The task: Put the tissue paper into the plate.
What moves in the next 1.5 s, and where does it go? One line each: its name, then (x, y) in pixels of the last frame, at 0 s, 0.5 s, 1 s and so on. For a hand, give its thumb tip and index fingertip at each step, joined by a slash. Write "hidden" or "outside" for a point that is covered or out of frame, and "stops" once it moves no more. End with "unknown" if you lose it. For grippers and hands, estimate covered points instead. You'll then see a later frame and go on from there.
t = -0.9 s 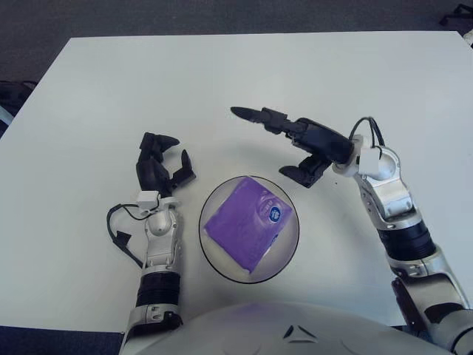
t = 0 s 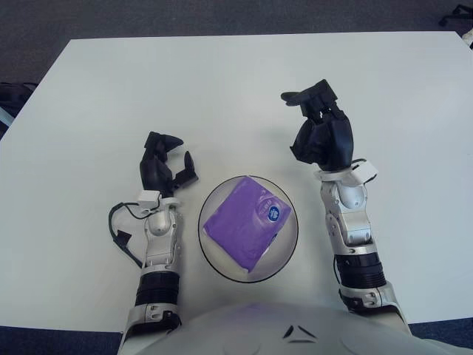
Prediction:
right robot hand: (304, 126)/(282, 96) (310, 132)/(297, 117) (313, 137)/(307, 133) (309, 140)/(306, 137)

